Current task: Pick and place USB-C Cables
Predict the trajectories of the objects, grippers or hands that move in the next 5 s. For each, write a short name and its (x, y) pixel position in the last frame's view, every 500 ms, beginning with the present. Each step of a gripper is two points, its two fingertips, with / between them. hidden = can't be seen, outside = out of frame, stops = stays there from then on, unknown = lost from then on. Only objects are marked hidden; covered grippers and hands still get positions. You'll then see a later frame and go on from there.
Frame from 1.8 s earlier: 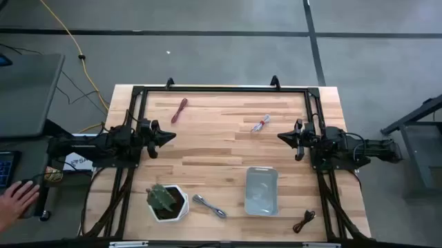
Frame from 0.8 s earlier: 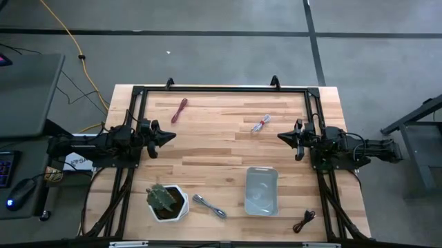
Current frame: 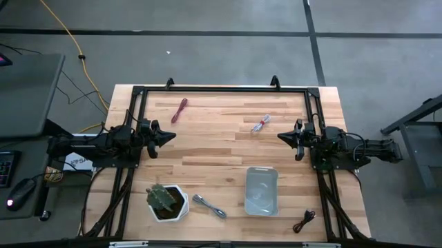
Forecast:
robot's right gripper: (277, 136)/(277, 136) (277, 136)/(277, 136) (277, 136)/(277, 136) (277, 136)/(277, 136) (286, 120)/(286, 120) (287, 95)/(287, 96) (267, 114)/(277, 117) (259, 123)/(268, 128) stops

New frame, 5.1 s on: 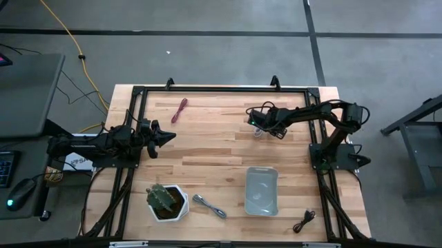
white coiled cable: (262, 127) (264, 128) (263, 124) (258, 111) (253, 97) (251, 128) (257, 127) (260, 139) (263, 162) (263, 175) (261, 183)
robot's right gripper: (261, 124)/(269, 130) (266, 128)/(269, 129) (267, 128)/(268, 129) (264, 115)/(265, 115) (249, 98)/(250, 98) (249, 128)/(249, 127) (254, 128)/(254, 127) (256, 134)/(255, 132) (260, 167)/(260, 165) (263, 186)/(262, 184) (263, 191)/(262, 190)

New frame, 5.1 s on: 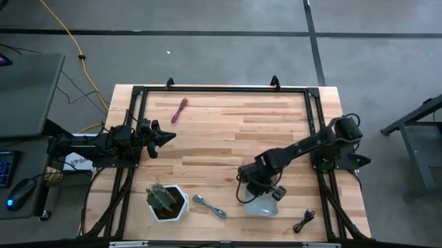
robot's right gripper: (262, 192)/(261, 191) (259, 187)/(258, 186) (257, 187)/(256, 185) (256, 188)/(254, 185) (257, 188)/(254, 185) (258, 191)/(253, 183) (261, 190)/(256, 182) (265, 185)/(261, 175) (272, 165)/(273, 156) (261, 140)/(262, 133) (265, 139)/(263, 130)

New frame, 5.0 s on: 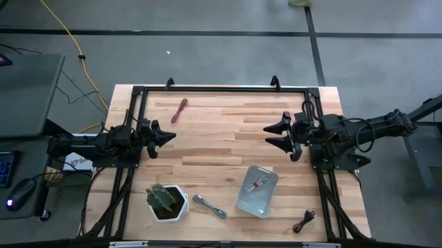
robot's left gripper: (176, 135)/(176, 135) (176, 135)/(176, 135) (176, 135)/(176, 135) (176, 135)/(176, 135) (176, 135)/(176, 135) (176, 135)/(176, 135) (176, 135)/(176, 135) (176, 135)/(176, 135) (176, 135)/(176, 135) (171, 124)/(171, 125) (183, 114)/(183, 114)
robot's right gripper: (265, 139)/(263, 130) (264, 144)/(262, 135) (263, 146)/(262, 137) (272, 139)/(272, 139) (278, 136)/(278, 136) (274, 138)/(274, 138) stops

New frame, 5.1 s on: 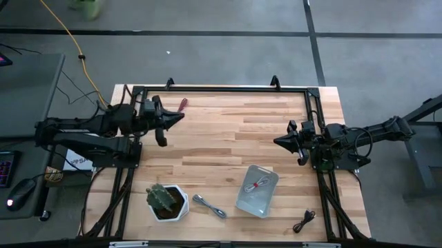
maroon coiled cable: (180, 110) (180, 110) (180, 110) (180, 110) (180, 110) (180, 110) (180, 110) (181, 110) (181, 109) (181, 101) (183, 82)
robot's left gripper: (185, 115)/(185, 115) (186, 115)/(186, 115) (188, 108)/(189, 110) (176, 103)/(182, 106) (173, 102)/(180, 105) (173, 110)/(180, 113) (173, 113)/(180, 116) (175, 114)/(179, 116) (177, 115)/(177, 115) (178, 106)/(178, 106) (183, 84)/(183, 84)

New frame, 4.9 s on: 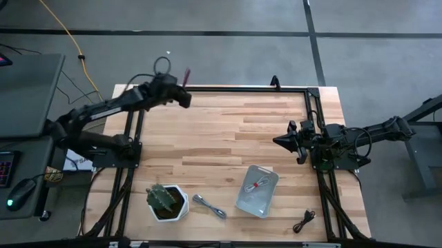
white coiled cable: (257, 185) (257, 185) (257, 185) (257, 185) (257, 185) (257, 185) (257, 185) (256, 185) (256, 188) (256, 191) (256, 194)
maroon coiled cable: (183, 84) (182, 75) (202, 110) (204, 139) (204, 139) (242, 171) (263, 192) (261, 189) (258, 189) (256, 192) (255, 196)
grey plastic container: (257, 192) (257, 192) (257, 192) (257, 192) (257, 192) (257, 192) (257, 192) (256, 191) (252, 194) (250, 195) (249, 196)
robot's left gripper: (183, 89)/(183, 89) (184, 83)/(184, 83) (204, 119)/(204, 119) (206, 147)/(206, 147) (207, 147)/(207, 147) (247, 179)/(247, 179) (255, 197)/(255, 197) (253, 193)/(253, 193) stops
robot's right gripper: (273, 140)/(273, 140) (273, 140)/(273, 140) (273, 140)/(273, 140) (273, 140)/(273, 140) (273, 137)/(273, 137) (277, 123)/(277, 123) stops

